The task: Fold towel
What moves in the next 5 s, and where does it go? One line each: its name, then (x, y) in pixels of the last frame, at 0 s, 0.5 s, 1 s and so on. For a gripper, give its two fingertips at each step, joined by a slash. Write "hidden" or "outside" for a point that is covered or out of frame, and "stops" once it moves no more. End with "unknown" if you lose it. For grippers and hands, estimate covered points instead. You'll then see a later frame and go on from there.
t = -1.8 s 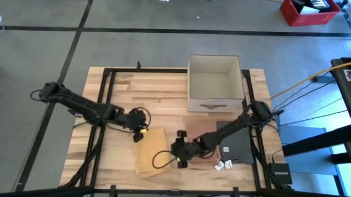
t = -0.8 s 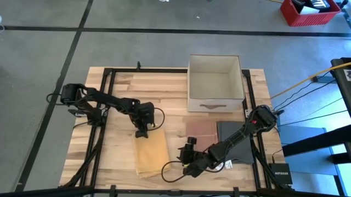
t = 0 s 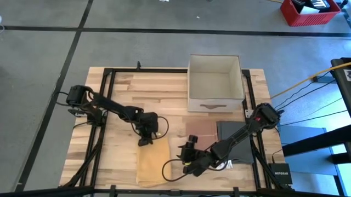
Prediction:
yellow towel: (154, 161) (155, 165) (155, 165) (156, 165) (156, 165) (156, 165) (156, 165) (156, 165) (156, 165) (157, 165) (166, 162)
robot's left gripper: (151, 143)/(151, 144) (154, 146)/(154, 146) (155, 147)/(155, 147) (156, 147)/(156, 148) (155, 148)/(155, 149) (156, 149)/(156, 150) (156, 149)/(156, 150) (156, 149)/(155, 150) (145, 147)/(144, 152) (146, 147)/(145, 152) (148, 150)/(148, 151)
robot's right gripper: (177, 155)/(178, 147) (172, 148)/(175, 140) (166, 151)/(167, 141) (165, 150)/(166, 143) (165, 152)/(165, 142) (164, 149)/(165, 141) (168, 161)/(167, 153) (166, 154)/(166, 153) (166, 153)/(166, 152) (166, 152)/(166, 152) (170, 148)/(170, 147)

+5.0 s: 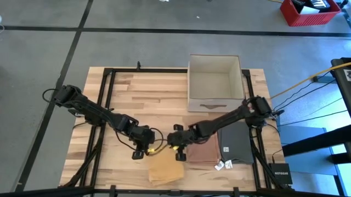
yellow towel: (166, 162) (171, 165) (186, 161) (200, 161) (200, 156) (200, 150) (200, 144) (200, 143) (200, 141) (200, 140) (191, 139)
dusty pink towel: (202, 142) (202, 142) (202, 142) (202, 142) (202, 142) (202, 142) (202, 142) (202, 142) (202, 142) (202, 142) (193, 141)
robot's left gripper: (148, 150)/(148, 151) (161, 153)/(161, 154) (175, 155)/(175, 156) (186, 158)/(186, 160) (189, 155)/(188, 156) (191, 135)/(191, 137) (189, 130)/(189, 131) (188, 125)/(188, 126) (183, 123)/(182, 130) (170, 133)/(169, 141) (163, 134)/(162, 141)
robot's right gripper: (170, 148)/(170, 147) (181, 155)/(181, 155) (195, 153)/(195, 152) (208, 157)/(208, 156) (215, 157)/(215, 157) (215, 136)/(215, 135) (211, 129)/(211, 129) (211, 130)/(212, 127) (213, 136)/(215, 129) (212, 140)/(213, 133) (199, 147)/(200, 141)

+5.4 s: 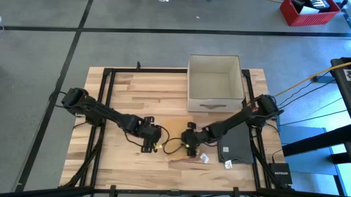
yellow towel: (181, 138) (167, 131) stops
dusty pink towel: (183, 141) (169, 134) stops
dark grey towel: (235, 142) (235, 142) (235, 142) (234, 142) (218, 150) (206, 153) stops
robot's left gripper: (156, 134)/(155, 141) (149, 134)/(149, 141) (149, 135)/(149, 143) (151, 135)/(150, 143) (152, 136)/(152, 144) (153, 135)/(152, 143) (153, 135)/(152, 143) (157, 137)/(156, 145) (180, 134)/(180, 142) (192, 130)/(193, 137) (193, 138)/(193, 143)
robot's right gripper: (183, 144)/(184, 138) (168, 136)/(168, 130) (196, 136)/(196, 129) (227, 149)/(228, 142) (212, 158)/(212, 151) (200, 154)/(200, 147) (206, 134)/(207, 128) (209, 139)/(209, 134) (207, 139)/(207, 134) (206, 138)/(206, 132) (205, 137)/(205, 132)

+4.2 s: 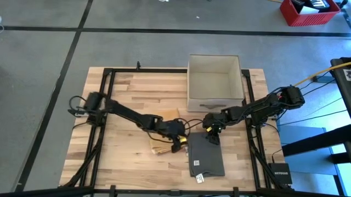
dark grey towel: (206, 154) (206, 155) (207, 155) (207, 156) (208, 156) (208, 158) (207, 163) (197, 171) (178, 161) (168, 151) (165, 145)
robot's left gripper: (186, 136)/(187, 143) (193, 129)/(195, 135) (192, 139)/(192, 145) (192, 142)/(192, 144) (191, 144)/(191, 144) (192, 142)/(192, 142) (195, 149)/(195, 149) (183, 163)/(183, 163) (165, 162)/(165, 162) (157, 149)/(157, 150) (157, 128)/(157, 128)
robot's right gripper: (206, 138)/(207, 132) (205, 137)/(205, 132) (204, 137)/(204, 132) (203, 138)/(202, 133) (209, 138)/(209, 132) (210, 138)/(210, 137) (209, 145)/(209, 144) (204, 158)/(204, 157) (185, 152)/(185, 151) (177, 147)/(177, 146) (175, 127)/(175, 126)

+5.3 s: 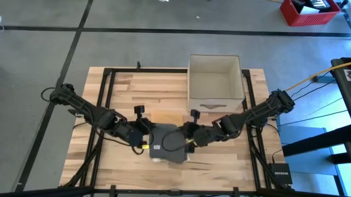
dark grey towel: (167, 142) (166, 137) (166, 132) stops
robot's left gripper: (156, 125)/(156, 125) (153, 117)/(153, 117) (156, 111)/(156, 111) (159, 110)/(159, 111) (159, 108)/(161, 113) (157, 122)/(158, 129) (153, 137)/(153, 143) (155, 139)/(155, 145) (161, 114)/(160, 121) (149, 111)/(149, 112) (144, 111)/(144, 111)
robot's right gripper: (176, 131)/(176, 130) (174, 124)/(174, 123) (176, 119)/(176, 118) (177, 119)/(177, 118) (178, 119)/(180, 113) (170, 131)/(171, 124) (173, 143)/(173, 136) (174, 140)/(174, 133) (181, 130)/(181, 122) (203, 120)/(203, 114) (214, 119)/(214, 119)

